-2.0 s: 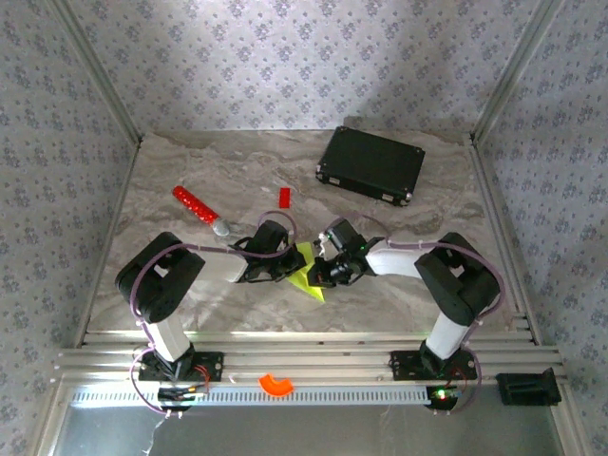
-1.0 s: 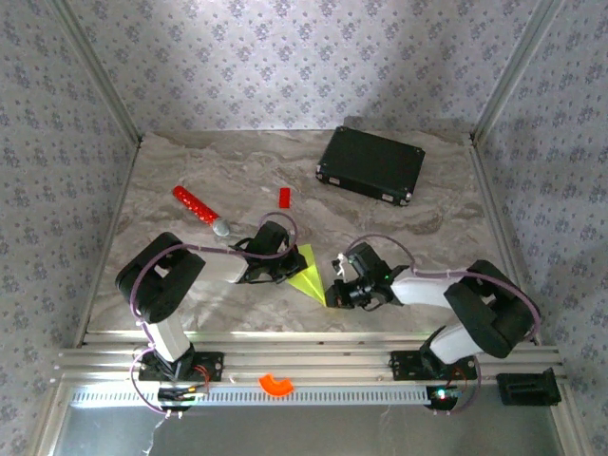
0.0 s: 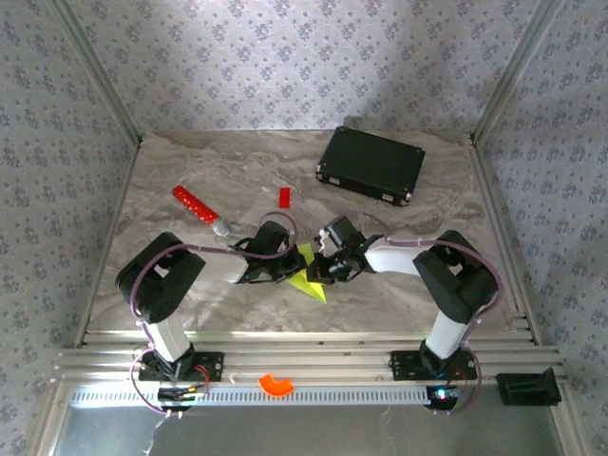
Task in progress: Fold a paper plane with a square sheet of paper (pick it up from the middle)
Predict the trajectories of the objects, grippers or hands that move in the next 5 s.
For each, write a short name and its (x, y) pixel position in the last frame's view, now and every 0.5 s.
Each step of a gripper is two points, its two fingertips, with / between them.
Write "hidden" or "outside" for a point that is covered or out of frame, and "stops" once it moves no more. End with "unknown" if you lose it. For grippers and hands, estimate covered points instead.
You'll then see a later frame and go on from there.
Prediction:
yellow-green folded paper: (303, 272) (303, 274) (305, 276) (304, 274) (307, 276) stops
robot's left gripper: (304, 266)/(304, 265) (303, 264)/(305, 263) (307, 270)/(308, 270) (288, 253)/(289, 253) (293, 248)/(294, 247) (302, 263)/(302, 262) (302, 262)/(302, 262) (303, 263)/(303, 263) (303, 263)/(303, 263) (302, 262)/(302, 261) (301, 258)/(303, 257)
robot's right gripper: (307, 280)/(307, 280) (313, 288)/(313, 289) (314, 289)/(314, 289) (316, 290)/(316, 290) (318, 290)/(318, 291) (321, 291)/(321, 291) (311, 281)/(312, 281) (321, 294)/(321, 294) (334, 312)/(334, 312) (337, 304)/(337, 304) (327, 296)/(327, 296)

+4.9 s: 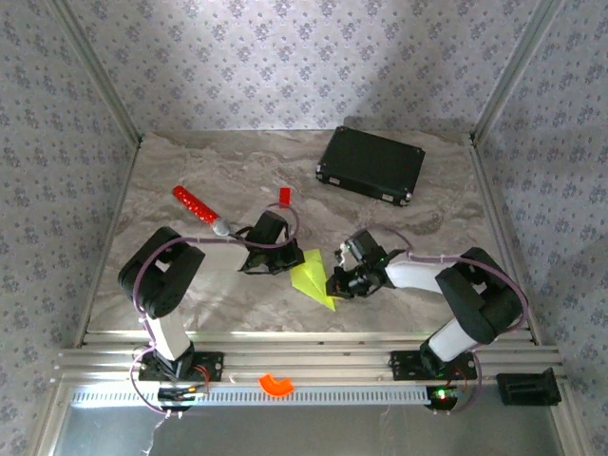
yellow-green folded paper: (311, 276) (310, 278) (309, 277) (309, 276) (309, 276) (309, 276) (310, 276) (311, 276) (312, 276) (313, 275) (321, 260)
robot's left gripper: (301, 260)/(302, 260) (318, 257)/(320, 256) (310, 270)/(311, 269) (295, 255)/(296, 254) (303, 249)/(305, 248) (305, 260)/(307, 259) (304, 262)/(305, 262) (306, 263)/(307, 262) (307, 263)/(308, 262) (307, 262)/(308, 262) (302, 248)/(311, 245)
robot's right gripper: (326, 294)/(326, 294) (327, 296)/(327, 296) (327, 296)/(328, 296) (327, 296)/(327, 296) (328, 291)/(329, 291) (332, 290)/(342, 294) (333, 307)/(344, 313) (332, 306)/(341, 311) (327, 294)/(336, 299) (328, 291)/(331, 292) (337, 284)/(337, 284)

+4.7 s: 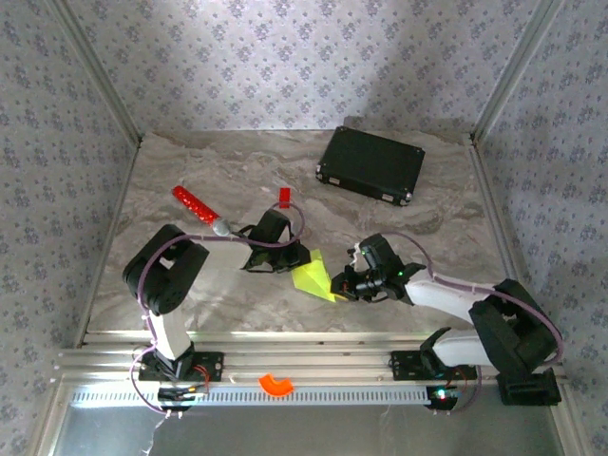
yellow-green folded paper: (313, 275) (326, 250) (341, 228) (332, 251) (317, 268) (319, 265) (320, 266) (333, 265) (334, 265) (332, 269) (331, 273)
robot's left gripper: (306, 262)/(310, 260) (293, 242)/(302, 238) (265, 249)/(275, 243) (240, 251)/(250, 243) (237, 254)/(248, 246) (250, 260)/(259, 253) (266, 254)/(270, 251) (279, 255)/(283, 252) (323, 244)/(325, 243) (323, 257)/(323, 257) (321, 267)/(321, 267)
robot's right gripper: (330, 290)/(330, 291) (342, 274)/(342, 274) (359, 257)/(360, 256) (343, 272)/(344, 272) (310, 280)/(321, 274) (321, 268)/(325, 269) (324, 279)/(325, 279) (333, 270)/(334, 271) (371, 261)/(373, 262) (364, 269)/(371, 273) (350, 272)/(360, 279)

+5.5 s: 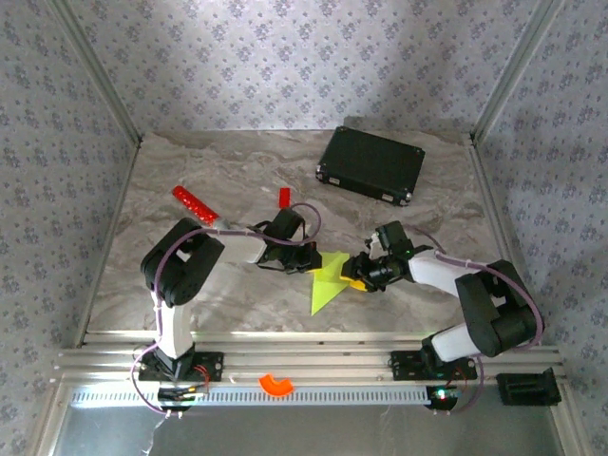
robot's left gripper: (321, 267)/(321, 267) (321, 267)/(321, 267) (321, 267)/(321, 267) (320, 268)/(320, 268) (320, 268)/(320, 268) (320, 268)/(320, 268) (320, 268)/(320, 268) (316, 264)/(320, 262) (319, 273)/(329, 276) (323, 282)/(335, 292) (318, 284)/(327, 295)
robot's right gripper: (341, 276)/(350, 283) (340, 278)/(349, 285) (341, 278)/(350, 284) (340, 277)/(348, 283) (337, 268)/(344, 274) (335, 265)/(339, 268) (338, 266)/(340, 268) (339, 266)/(340, 267) (347, 262)/(347, 262) stops

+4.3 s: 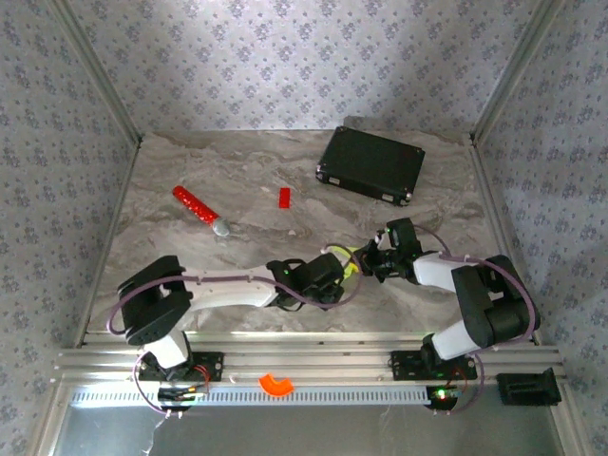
robot's left gripper: (323, 282)/(335, 290) (320, 285)/(330, 295) (316, 282)/(325, 292) (316, 285)/(322, 292) (316, 285)/(320, 290) (318, 287)/(318, 287) (315, 287)/(315, 287) (324, 285)/(324, 285) stops
robot's right gripper: (349, 262)/(349, 262) (348, 260)/(348, 260) (348, 260)/(348, 260) (348, 259)/(348, 260) (348, 259)/(348, 259) (348, 259)/(348, 259) (362, 252)/(367, 258) (372, 255)/(378, 262) (364, 255)/(372, 265) (346, 255)/(358, 268) (344, 264)/(352, 271)

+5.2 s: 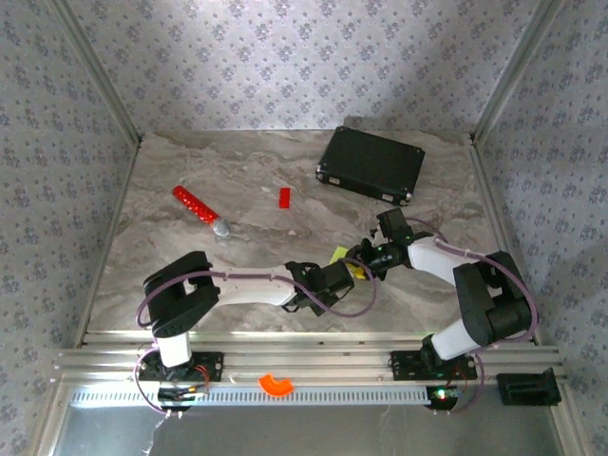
robot's left gripper: (321, 291)/(321, 291) (317, 287)/(320, 291) (317, 286)/(319, 289) (319, 287)/(319, 287) (321, 291)/(322, 291) (326, 290)/(326, 290) (333, 292)/(334, 292) stops
robot's right gripper: (345, 264)/(351, 271) (347, 267)/(348, 267) (347, 266)/(347, 266) (347, 265)/(348, 265) (370, 254)/(376, 260) (373, 260)/(378, 266) (355, 264)/(358, 266) (344, 266)/(345, 267) (341, 262)/(343, 263) stops

